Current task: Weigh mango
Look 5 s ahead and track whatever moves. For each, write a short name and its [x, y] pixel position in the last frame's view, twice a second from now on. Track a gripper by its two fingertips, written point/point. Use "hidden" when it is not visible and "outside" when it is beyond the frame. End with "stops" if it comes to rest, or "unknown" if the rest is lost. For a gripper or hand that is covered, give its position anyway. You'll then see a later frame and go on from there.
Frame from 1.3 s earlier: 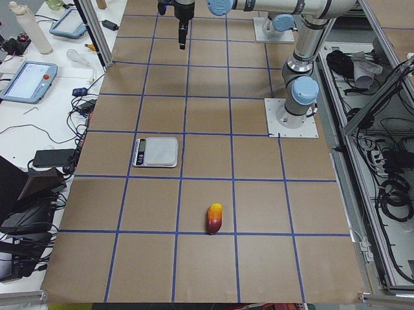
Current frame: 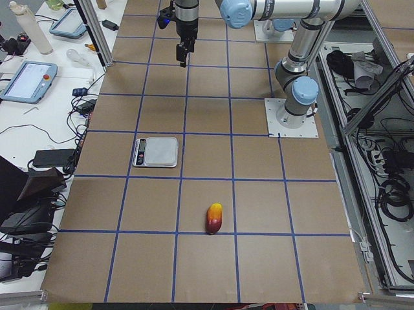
red and yellow mango: [214, 218] [214, 218] [214, 218] [214, 218] [214, 218] [214, 218] [214, 218] [214, 218] [213, 218] [210, 217] [186, 186]
black robot gripper: [183, 67]/[191, 52] [190, 122]/[207, 107] [194, 167]/[215, 156] [194, 204]/[220, 202] [197, 212]/[222, 211] [199, 217]/[224, 216] [202, 220]/[225, 220] [205, 221]/[223, 221] [205, 220]/[221, 221] [203, 219]/[219, 220] [178, 188]/[194, 188]

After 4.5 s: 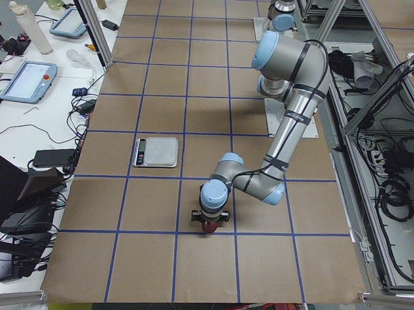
red and yellow mango: [210, 217] [185, 186] [161, 155] [156, 146] stops
black robot gripper: [202, 219]/[219, 220] [178, 188]/[193, 188] [153, 157]/[169, 157] [149, 148]/[164, 147] [147, 143]/[166, 142] [147, 139]/[168, 138] [154, 128]/[177, 125] [174, 104]/[197, 96] [183, 83]/[197, 73] [190, 63]/[197, 51] [192, 53]/[194, 39]

